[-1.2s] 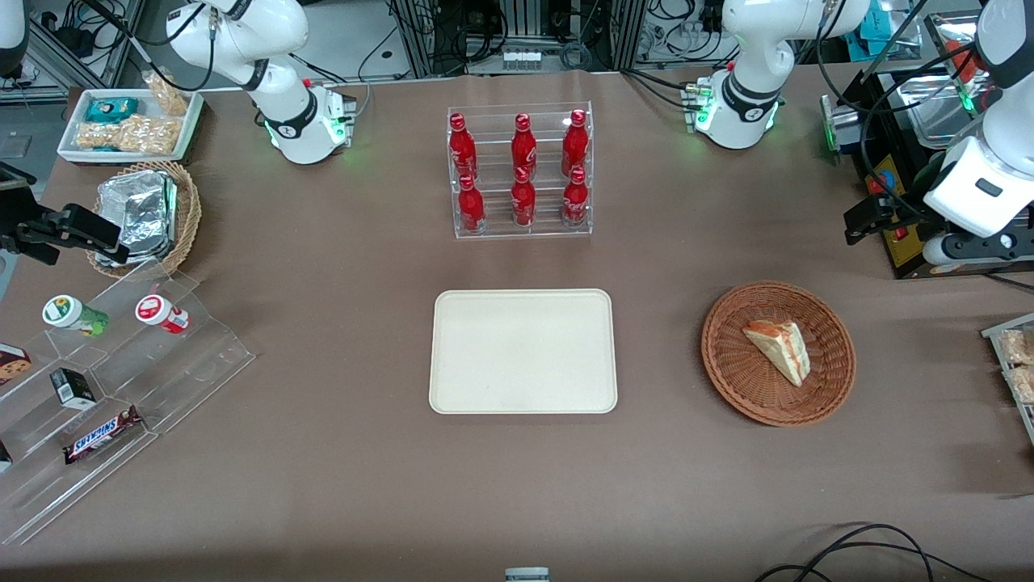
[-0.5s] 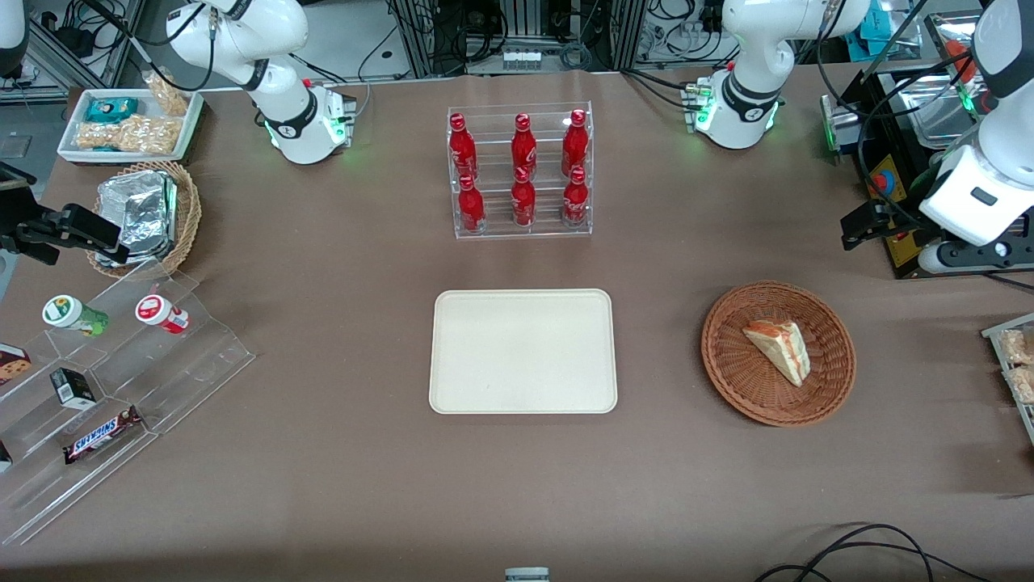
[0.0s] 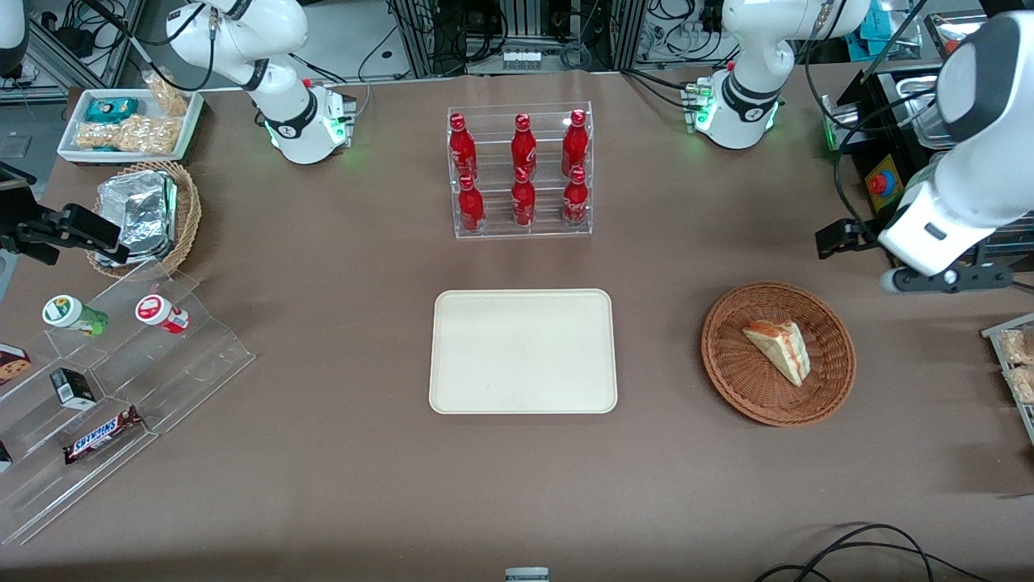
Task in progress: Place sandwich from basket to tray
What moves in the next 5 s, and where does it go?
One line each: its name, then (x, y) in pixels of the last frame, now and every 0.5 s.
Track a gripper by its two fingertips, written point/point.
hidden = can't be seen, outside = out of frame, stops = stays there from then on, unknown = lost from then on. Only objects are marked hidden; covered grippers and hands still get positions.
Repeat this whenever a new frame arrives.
wedge sandwich: (779, 349) (779, 349) (779, 349) (779, 349) (781, 337) (718, 341) (612, 360) (542, 357) (527, 353) stops
gripper: (823, 253)/(885, 251) (786, 301)/(838, 298) (769, 334)/(803, 307) (773, 347)/(793, 323) (784, 333)/(790, 327) (724, 323)/(731, 319) (604, 341)/(611, 339) (538, 330)/(545, 329) (524, 332)/(530, 331) (507, 331)/(537, 328) (529, 288)/(581, 280)

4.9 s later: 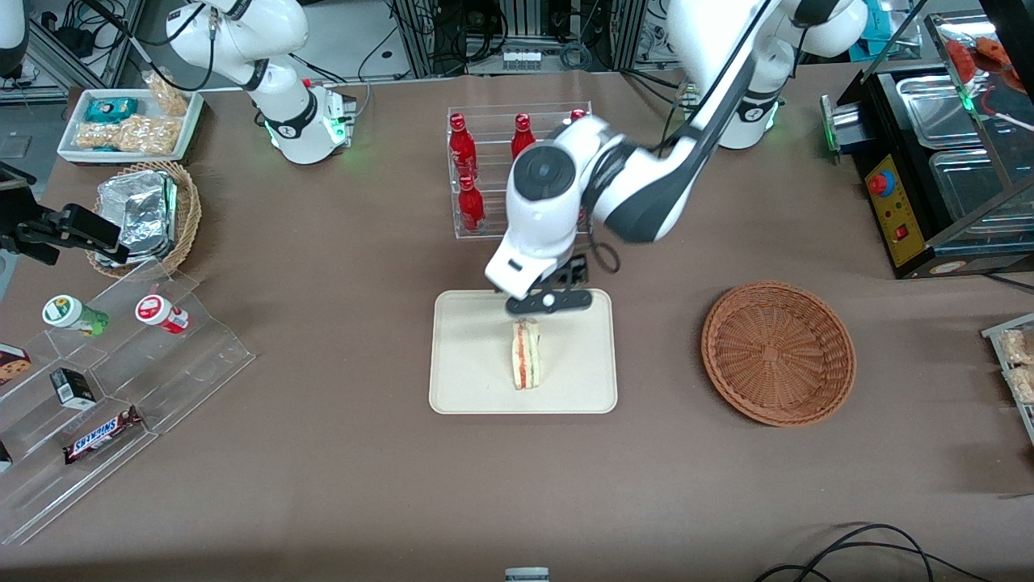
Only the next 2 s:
gripper: (516, 295)/(566, 289) (613, 312)/(663, 293) (721, 313)/(771, 290) (799, 279)/(854, 259) (826, 262)/(887, 254)

